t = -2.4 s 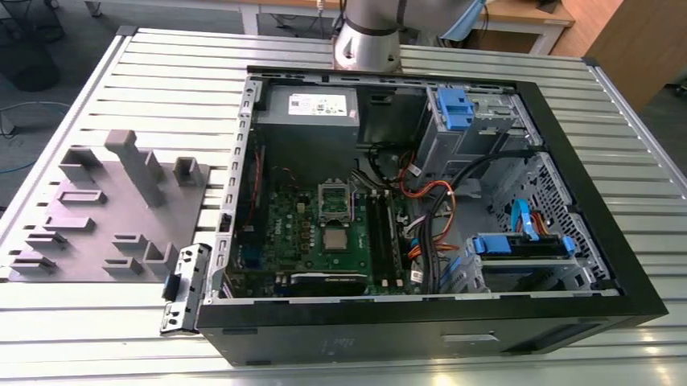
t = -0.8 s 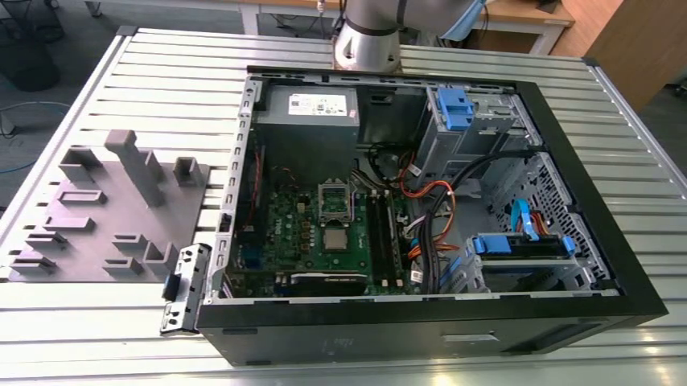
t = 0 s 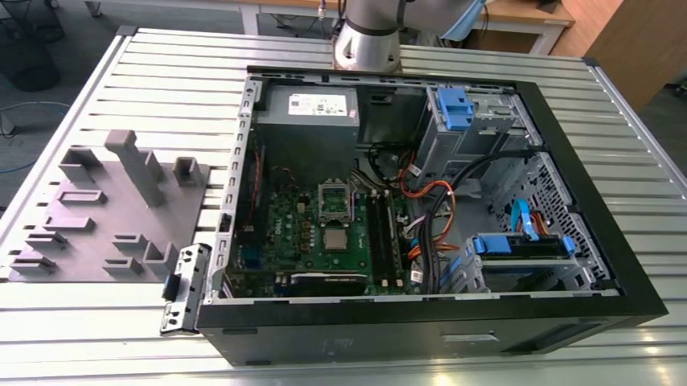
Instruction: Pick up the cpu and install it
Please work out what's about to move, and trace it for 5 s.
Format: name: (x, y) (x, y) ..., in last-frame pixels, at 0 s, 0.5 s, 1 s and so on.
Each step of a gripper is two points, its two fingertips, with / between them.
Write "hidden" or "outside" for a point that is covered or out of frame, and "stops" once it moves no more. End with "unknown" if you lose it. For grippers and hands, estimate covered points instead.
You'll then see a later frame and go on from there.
gripper: outside (403, 1)/outside (403, 5)/(338, 2) (402, 10)/(338, 7) (402, 10)/(338, 7) (400, 17)/(337, 15) (399, 24)/(337, 22) (398, 29)/(337, 26) (398, 29)/(337, 27) (397, 32)/(337, 30) (395, 44)/(336, 41)

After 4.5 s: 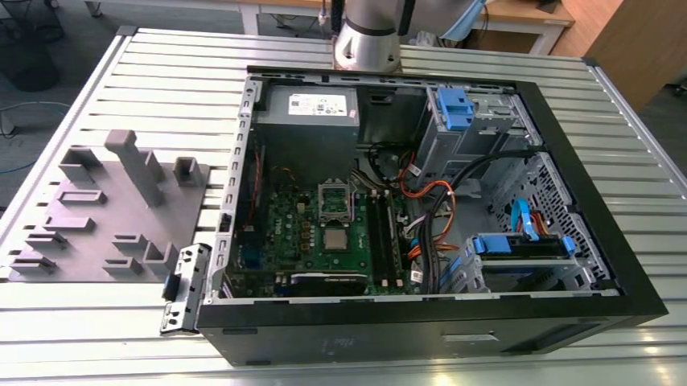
gripper: (397, 32)/(337, 30) (395, 44)/(336, 41) (393, 55)/(336, 53) (391, 65)/(335, 63) (389, 75)/(335, 73) (387, 84)/(334, 83) (386, 93)/(334, 92) (384, 102)/(333, 100) (382, 110)/(333, 109) (381, 117)/(332, 117) (379, 125)/(332, 124)

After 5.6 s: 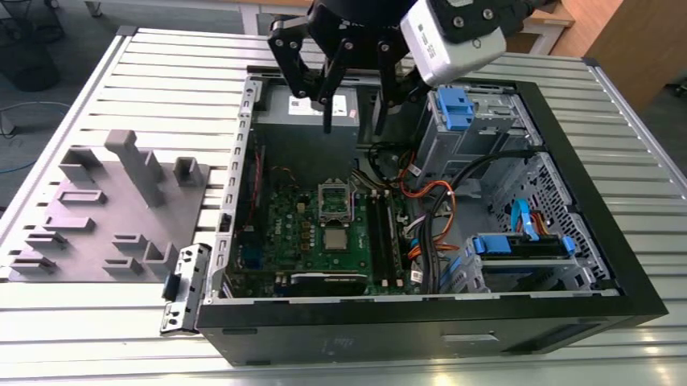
gripper: (377, 133)/(331, 132) (376, 140)/(331, 139) (374, 146)/(330, 146) (373, 153)/(330, 152) (372, 158)/(330, 158) (371, 164)/(329, 164) (370, 169)/(329, 169) (369, 175)/(329, 175) (368, 180)/(329, 180) stops

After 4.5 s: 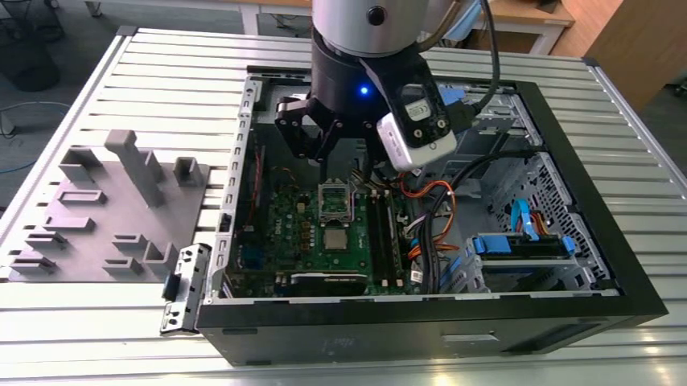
gripper: (367, 182)/(329, 181) (367, 184)/(328, 184) (366, 188)/(328, 188) (365, 193)/(328, 193) (365, 197)/(328, 197) (364, 202)/(328, 202) (363, 206)/(328, 206) (362, 210)/(327, 210) (361, 213)/(327, 214) (361, 217)/(327, 217) (360, 221)/(327, 221)

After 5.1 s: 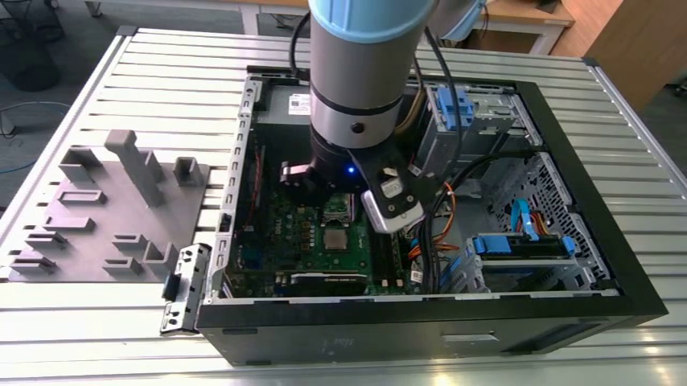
gripper: (360, 222)/(327, 222) (359, 225)/(327, 225) (359, 226)/(327, 226) (358, 226)/(328, 226) (351, 226)/(335, 226) (344, 226)/(342, 226) stops

